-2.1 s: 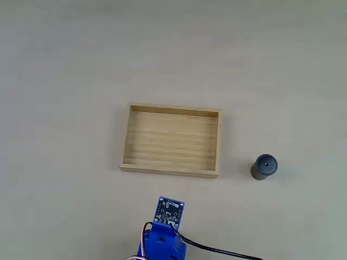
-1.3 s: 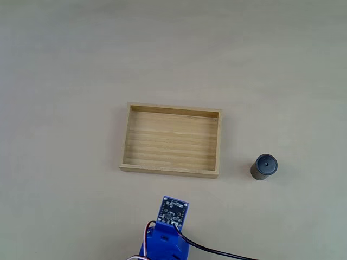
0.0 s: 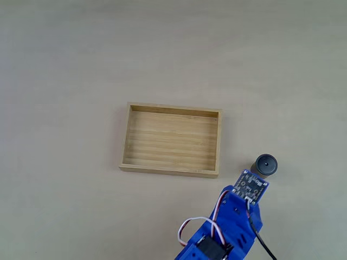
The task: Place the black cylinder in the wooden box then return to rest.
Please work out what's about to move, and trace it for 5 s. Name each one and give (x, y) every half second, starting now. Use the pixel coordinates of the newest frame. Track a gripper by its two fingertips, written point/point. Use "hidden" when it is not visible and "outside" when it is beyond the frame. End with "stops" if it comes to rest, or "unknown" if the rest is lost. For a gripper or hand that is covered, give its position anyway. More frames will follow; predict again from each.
blue robot gripper: (229, 186)/(256, 202) (237, 172)/(264, 188) (245, 172)/(271, 188) (250, 167)/(276, 184) (253, 162)/(277, 178) (254, 161)/(276, 176) (254, 161)/(276, 175) (254, 160)/(275, 174) (256, 159)/(272, 171) (258, 152)/(276, 164) (237, 128)/(261, 139)

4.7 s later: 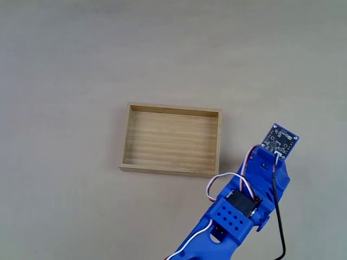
blue robot gripper: (260, 147)/(279, 160) (221, 114)/(249, 125) (190, 124)/(217, 130) (166, 132)/(192, 135) (164, 136)/(188, 138) (161, 137)/(183, 138) (163, 135)/(186, 137) (162, 135)/(187, 137) (160, 135)/(187, 138) (154, 141)/(187, 144) (148, 147)/(187, 150)

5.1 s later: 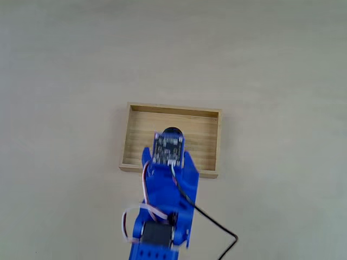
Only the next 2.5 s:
blue robot gripper: (146, 148)/(187, 152) (149, 183)/(179, 188) (154, 203)/(176, 206) (156, 213)/(172, 215) (158, 222)/(168, 224) (159, 232)/(165, 233)

